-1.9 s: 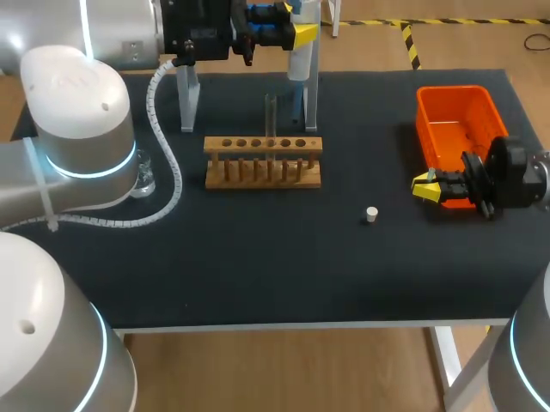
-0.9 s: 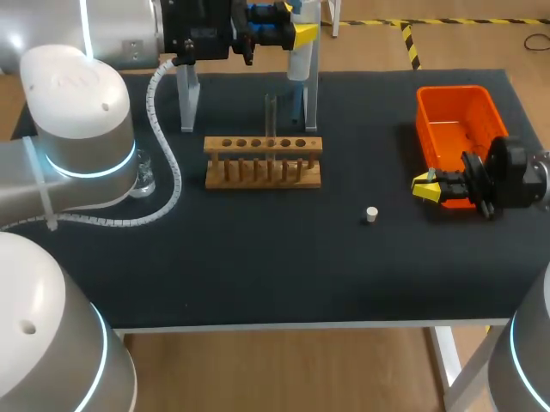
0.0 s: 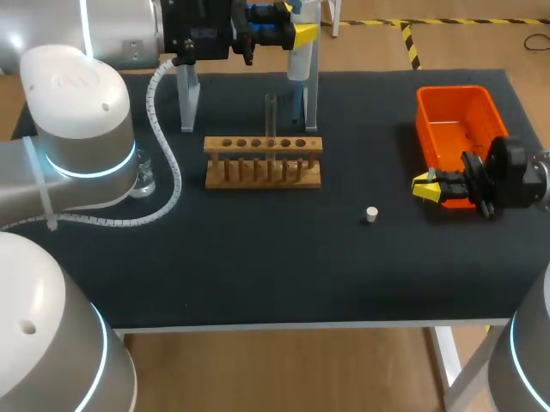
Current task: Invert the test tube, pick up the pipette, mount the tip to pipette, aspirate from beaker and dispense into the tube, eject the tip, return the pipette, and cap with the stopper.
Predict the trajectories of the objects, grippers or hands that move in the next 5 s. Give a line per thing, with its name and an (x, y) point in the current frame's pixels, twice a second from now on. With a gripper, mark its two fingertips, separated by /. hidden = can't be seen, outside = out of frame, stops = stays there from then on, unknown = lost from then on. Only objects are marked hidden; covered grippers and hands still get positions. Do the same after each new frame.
translucent blue pipette tip: (429, 179) (399, 175) (370, 173) (361, 175) (361, 176) (361, 176) (357, 167) (342, 161) (327, 154) (311, 148) (307, 148)
robot's right gripper: (410, 188)/(410, 186) (380, 184)/(379, 182) (352, 182)/(352, 179) (343, 185)/(343, 182) (344, 186)/(343, 183) (343, 186)/(343, 183) (340, 176)/(339, 174) (326, 163)/(326, 161) (309, 158)/(308, 156) (295, 155)/(294, 153) (288, 155)/(288, 153)

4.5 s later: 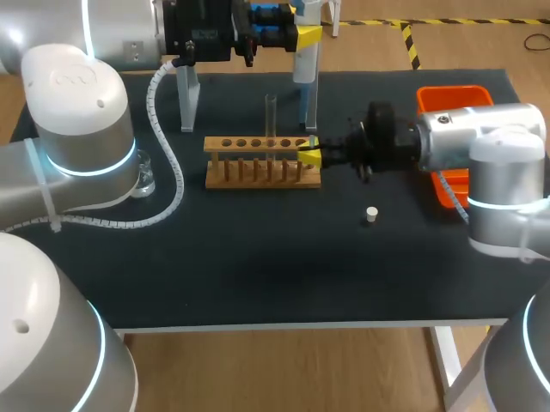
translucent blue pipette tip: (311, 148) (307, 148) (304, 148) (302, 147) (298, 145) (300, 144) (301, 144) (301, 141) (300, 139) (300, 135) (300, 134)
robot's right gripper: (295, 155)/(294, 153) (288, 155)/(288, 153) (288, 155)/(288, 153) (287, 155)/(286, 153) (282, 153)/(282, 151) (283, 151)/(282, 149) (285, 151)/(284, 149) (283, 149)/(283, 147) (284, 145)/(283, 143) (283, 142)/(283, 140) (283, 140)/(282, 138)

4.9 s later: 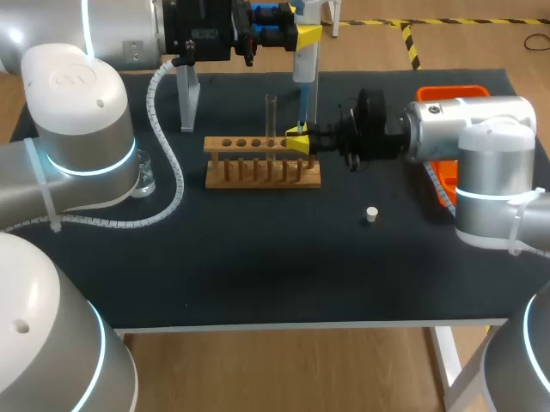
white and blue pipette: (306, 48) (306, 48) (305, 47) (305, 46) (306, 44) (306, 41) (306, 35) (304, 46) (304, 46) (299, 44) (280, 44)
translucent blue pipette tip: (300, 134) (299, 134) (299, 133) (298, 132) (299, 129) (299, 126) (298, 119) (297, 133) (297, 133) (292, 132) (274, 131)
robot's left gripper: (317, 18)/(321, 28) (317, 18)/(321, 28) (317, 18)/(321, 28) (317, 18)/(321, 28) (317, 18)/(321, 27) (317, 15)/(321, 25) (318, 9)/(322, 19) (317, 18)/(321, 28) (317, 18)/(321, 27) (317, 18)/(321, 27) (292, 14)/(297, 23)
robot's right gripper: (283, 141)/(282, 138) (284, 141)/(284, 139) (283, 143)/(283, 140) (281, 141)/(280, 138) (282, 139)/(282, 136) (282, 134)/(281, 132) (280, 124)/(280, 122) (292, 157)/(288, 134) (332, 196)/(325, 159) (339, 199)/(333, 161) (339, 198)/(332, 161)

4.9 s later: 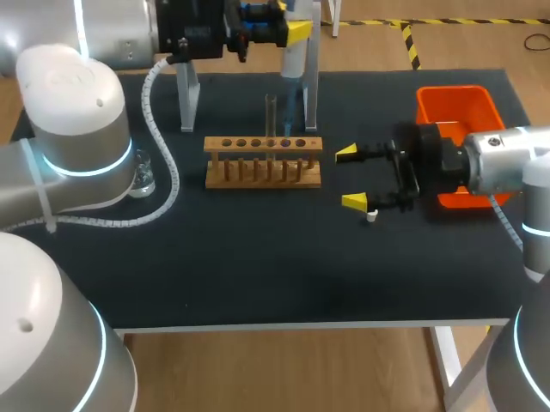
white and blue pipette: (296, 43) (218, 47) (141, 51) (120, 59) (111, 65) stops
translucent blue pipette tip: (287, 130) (222, 133) (156, 135) (140, 138) (132, 141) stops
robot's left gripper: (305, 15)/(310, 24) (221, 15)/(228, 23) (140, 25)/(147, 32) (108, 38)/(115, 45) stops
robot's right gripper: (339, 198)/(332, 161) (339, 198)/(332, 161) (339, 198)/(332, 161) (339, 198)/(332, 161) (339, 198)/(332, 161) (339, 198)/(332, 161) (339, 199)/(332, 161) (318, 199)/(316, 162) (252, 202)/(257, 165) (213, 200)/(224, 165) (182, 199)/(196, 164)

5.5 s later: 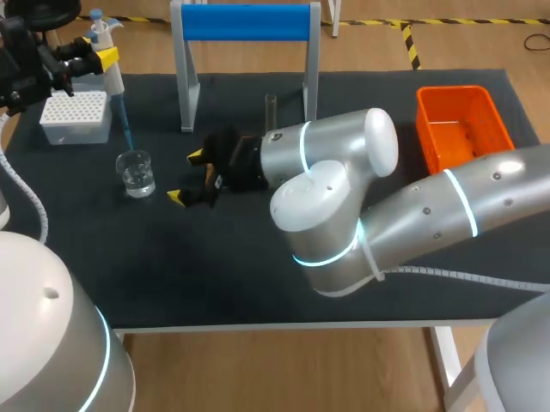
white and blue pipette: (111, 66) (111, 69) (111, 72) (112, 76) (114, 85) (117, 94) (117, 100) stops
translucent blue pipette tip: (130, 142) (130, 144) (130, 146) (130, 149) (133, 155) (135, 161) (135, 165) stops
robot's left gripper: (109, 42)/(116, 49) (109, 42)/(116, 49) (109, 42)/(116, 49) (110, 52)/(117, 59) (115, 64)/(121, 71) (116, 71)/(122, 78) (116, 77)/(123, 83) stops
robot's right gripper: (169, 195)/(186, 163) (166, 197)/(184, 165) (166, 197)/(184, 165) (166, 198)/(184, 166) (166, 198)/(184, 166) (166, 198)/(184, 166) (166, 198)/(184, 166) (166, 198)/(184, 166) (166, 198)/(184, 166) (166, 198)/(184, 166) (159, 183)/(175, 149)

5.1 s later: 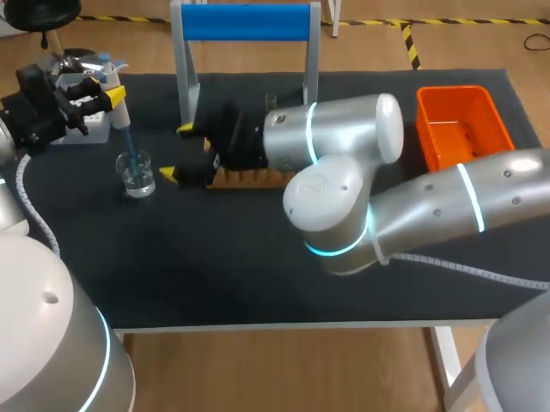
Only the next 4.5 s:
robot's right gripper: (160, 173)/(175, 138) (169, 114)/(184, 79) (171, 70)/(174, 46) (148, 43)/(147, 41) (119, 36)/(119, 36) (101, 44)/(101, 44) (92, 46)/(92, 46) (87, 49)/(87, 49) (87, 53)/(87, 53) (89, 61)/(89, 61)

